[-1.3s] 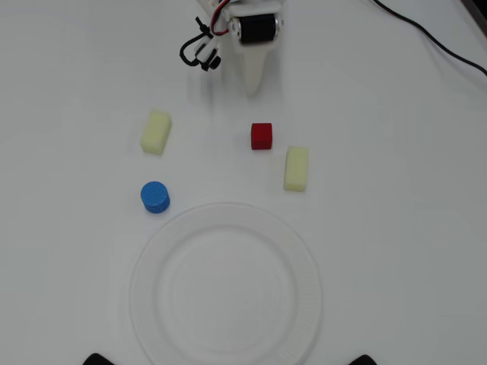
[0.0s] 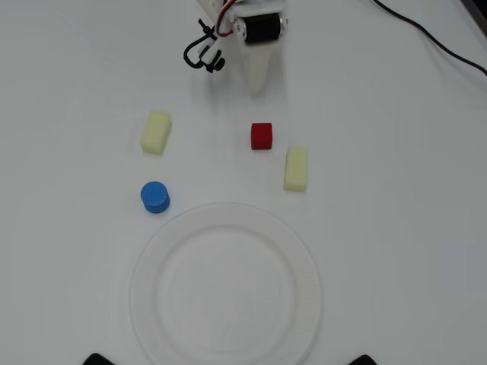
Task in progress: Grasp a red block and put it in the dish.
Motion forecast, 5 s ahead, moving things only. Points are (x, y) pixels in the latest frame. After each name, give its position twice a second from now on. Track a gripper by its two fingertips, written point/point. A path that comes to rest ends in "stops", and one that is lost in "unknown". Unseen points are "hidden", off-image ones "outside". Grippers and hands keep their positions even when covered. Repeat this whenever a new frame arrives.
red block: (262, 136) (262, 136) (262, 136) (262, 136) (262, 136) (258, 130) (250, 126) (251, 131) (226, 207) (223, 241) (222, 243)
white robot gripper: (256, 94)/(253, 91) (251, 81)/(248, 78) (251, 85)/(247, 78) (256, 114)/(250, 96) (261, 143)/(254, 114) (263, 148)/(255, 123) (254, 143)/(249, 123) (256, 145)/(244, 131) (230, 222)/(221, 203) (227, 259)/(221, 236) (229, 264)/(221, 235)

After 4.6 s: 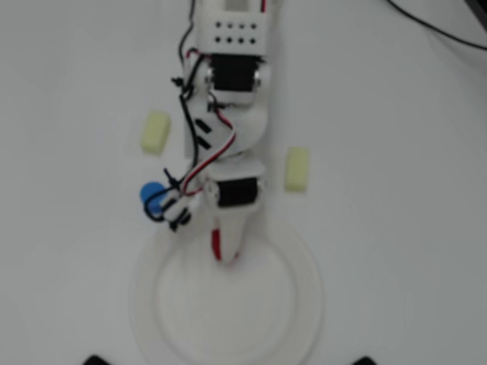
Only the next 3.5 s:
white robot gripper: (228, 263)/(222, 240) (229, 265)/(221, 234) (232, 243)/(221, 213) (246, 161)/(231, 140) (253, 109)/(239, 95) (251, 102)/(242, 93) (249, 95)/(246, 91) (248, 94)/(245, 90)

